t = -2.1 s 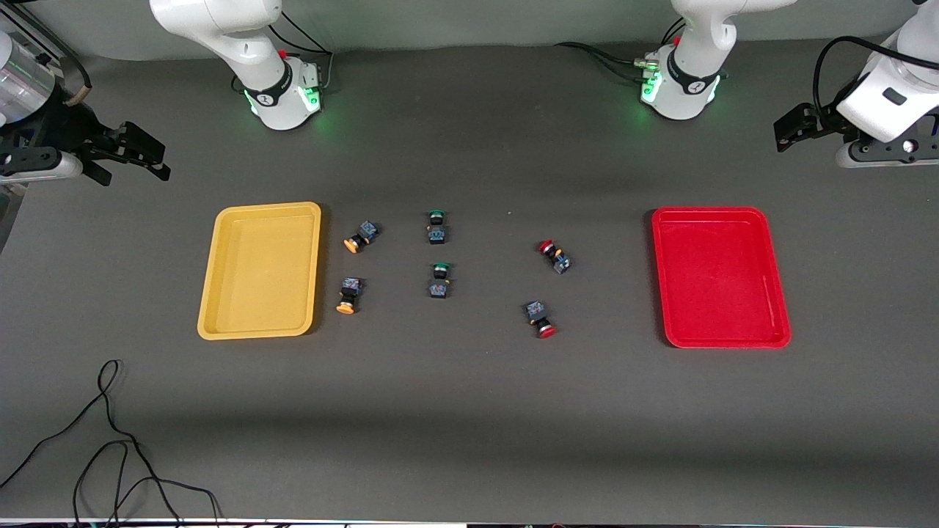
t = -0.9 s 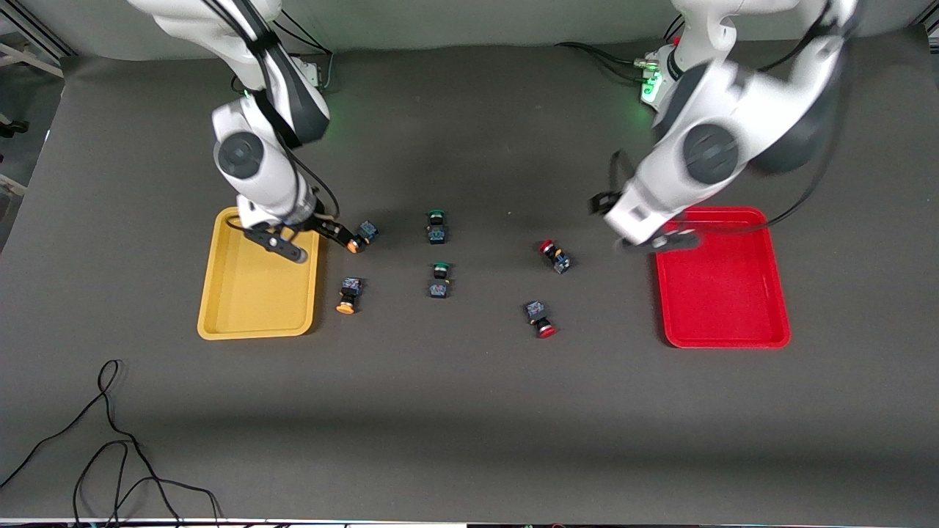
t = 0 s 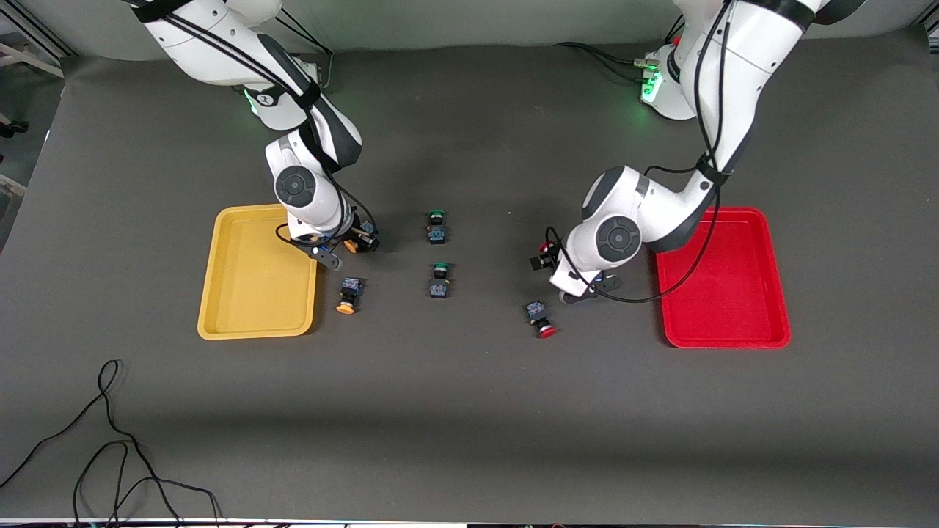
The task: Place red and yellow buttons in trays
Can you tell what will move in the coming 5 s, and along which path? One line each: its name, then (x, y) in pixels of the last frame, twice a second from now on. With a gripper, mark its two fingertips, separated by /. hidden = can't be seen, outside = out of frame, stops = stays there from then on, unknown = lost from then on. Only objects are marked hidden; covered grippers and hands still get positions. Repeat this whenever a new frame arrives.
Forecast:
yellow push button: (361, 236) (342, 238) (282, 234) hidden hidden hidden hidden (254, 255) stops
yellow push button: (349, 295) (349, 295) (349, 295) (349, 295) (349, 295) (349, 295) (349, 295) (349, 295) (349, 295) (345, 296) (279, 287)
red push button: (555, 255) (555, 255) (554, 254) (586, 244) (641, 226) (696, 209) (702, 223) (694, 246) (695, 250) hidden hidden
robot's left gripper: (542, 263)/(576, 252) (539, 262)/(573, 251) (547, 260)/(561, 256) (574, 232)/(588, 228) (648, 163)/(665, 158) (732, 185)/(749, 183) (693, 225)/(707, 224) (688, 246)/(704, 244) (689, 235)/(732, 230) (601, 254)/(646, 238) (537, 308)/(572, 289)
robot's right gripper: (349, 233)/(371, 246) (350, 239)/(362, 246) (256, 234)/(271, 240) (257, 233)/(272, 238) (241, 239)/(262, 245) (246, 247)/(279, 258) (318, 255)/(350, 272) (329, 271)/(359, 288) (334, 280)/(360, 293) (342, 288)/(355, 295) (283, 278)/(299, 283)

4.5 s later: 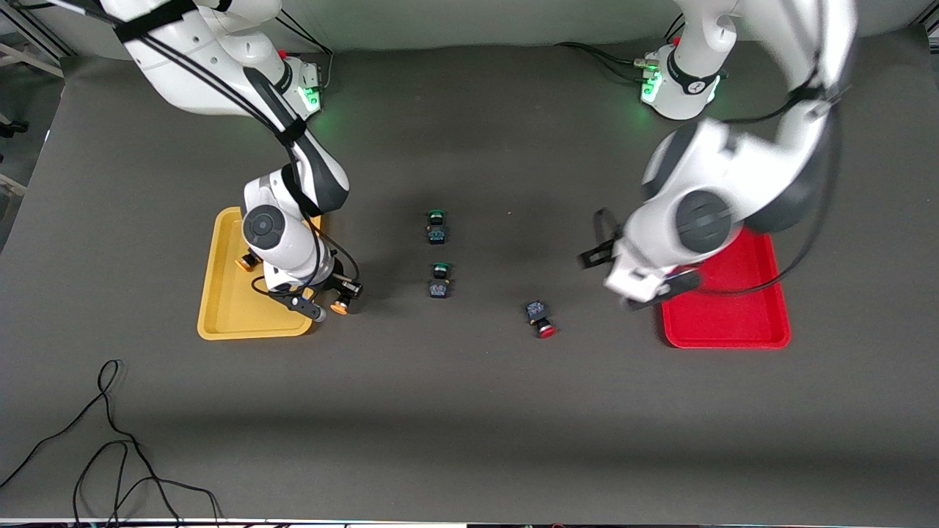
yellow push button: (345, 296) (275, 287) (263, 288) (268, 295) stops
red push button: (540, 318) (540, 318) (540, 318) (535, 320) (540, 313) (599, 223) (742, 210) (763, 254) (751, 275) (739, 285) (731, 292)
robot's left gripper: (594, 258)/(638, 241) (536, 311)/(572, 292) (528, 330)/(560, 312) (526, 325)/(543, 317) (541, 310)/(558, 302) (602, 229)/(624, 222) (736, 202)/(759, 199) (765, 251)/(786, 250) (722, 286)/(740, 286) (720, 289)/(746, 289) (752, 254)/(801, 254)
robot's right gripper: (342, 288)/(355, 295) (277, 278)/(293, 284) (257, 281)/(272, 285) (251, 285)/(279, 295) (217, 259)/(255, 268) (152, 196)/(200, 193) (146, 179)/(199, 171) (131, 174)/(185, 166) (132, 176)/(186, 167) (135, 179)/(188, 170) (133, 188)/(186, 179)

